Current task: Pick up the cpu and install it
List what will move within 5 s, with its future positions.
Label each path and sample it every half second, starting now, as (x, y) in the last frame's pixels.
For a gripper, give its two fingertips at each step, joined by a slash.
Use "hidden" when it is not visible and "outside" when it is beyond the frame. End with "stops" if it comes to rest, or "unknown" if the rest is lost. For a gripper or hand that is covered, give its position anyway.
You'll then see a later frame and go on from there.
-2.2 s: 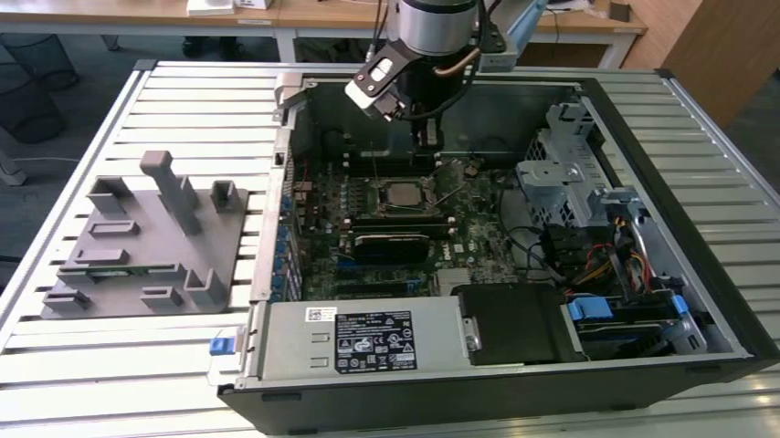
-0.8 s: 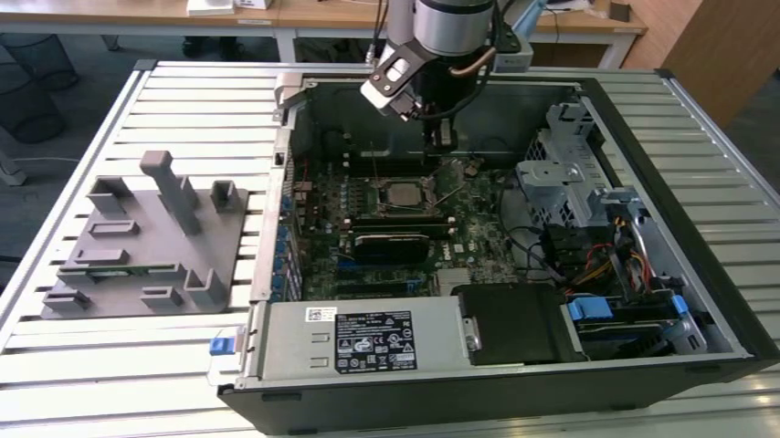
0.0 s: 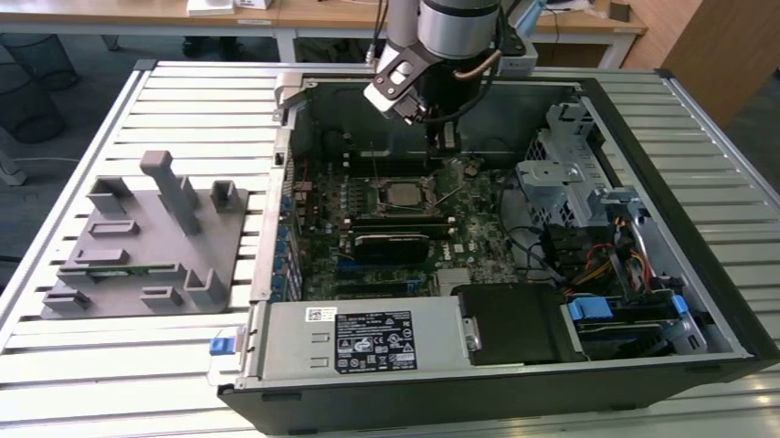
gripper: (432, 172)/(432, 171) (434, 173)/(434, 173) (439, 173)/(439, 172) (439, 173)/(439, 172) (440, 173)/(440, 173) (446, 173)/(446, 173) (453, 171)/(452, 171) (461, 170)/(461, 170) (467, 168)/(467, 168) (471, 169)/(470, 169) (470, 174)/(470, 174)

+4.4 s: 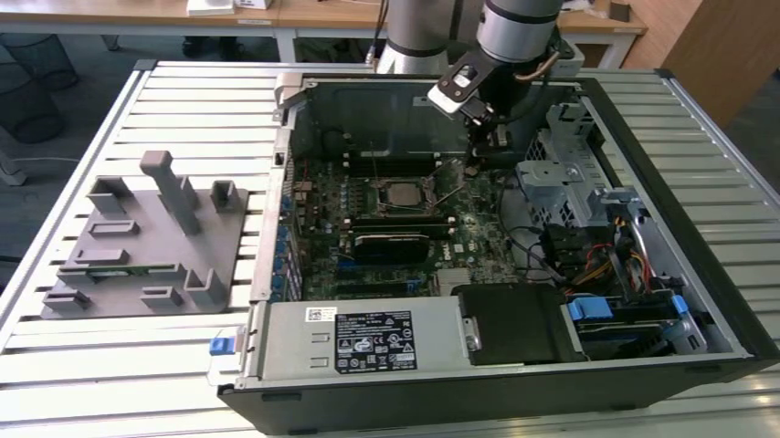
metal CPU socket lever: (450, 195) (449, 194) (447, 193) (446, 192) (443, 190) (440, 189) (439, 187) (435, 186) (432, 186) (429, 185) (425, 184)
gripper: (470, 169)/(470, 168) (470, 173)/(470, 173) (468, 175)/(468, 175) (462, 175)/(462, 175) (456, 176)/(456, 175) (453, 177)/(453, 176) (450, 178)/(450, 178) (447, 179)/(447, 179) (441, 180)/(441, 179) (436, 180)/(436, 179) (429, 180)/(429, 180)

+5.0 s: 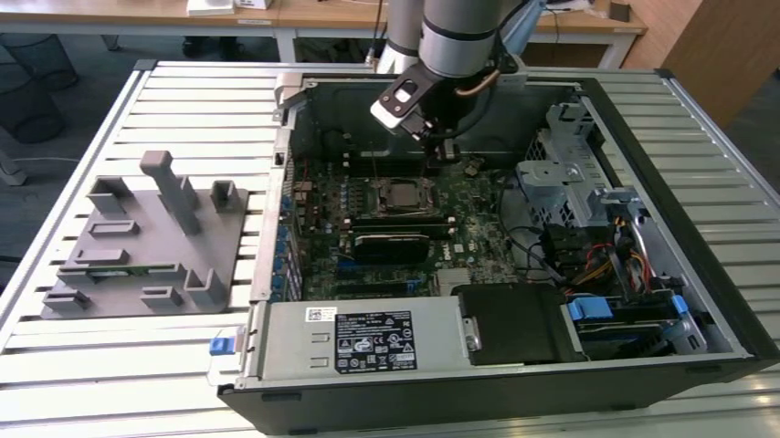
metal CPU socket lever: (425, 184) (422, 184) (419, 185) (417, 185) (417, 185) (414, 186) (412, 188) (410, 189) (408, 190) stops
gripper: (429, 180)/(429, 180) (419, 181)/(419, 181) (413, 181)/(413, 181) (413, 181)/(413, 181) (413, 181)/(413, 181) (410, 182)/(410, 181) (399, 182)/(399, 182) (395, 184)/(395, 184) (392, 187)/(392, 186) (389, 190)/(389, 190) (386, 193)/(386, 193)

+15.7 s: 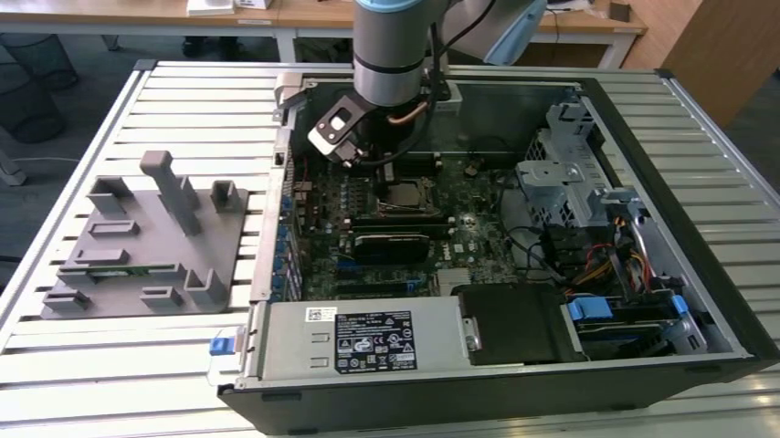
gripper: (379, 198)/(379, 197) (383, 198)/(383, 197) (387, 198)/(387, 197) (390, 197)/(390, 197) (393, 197)/(393, 197) (396, 197)/(396, 197) (397, 197)/(397, 197) (398, 196)/(397, 196) (398, 194)/(398, 194) stops

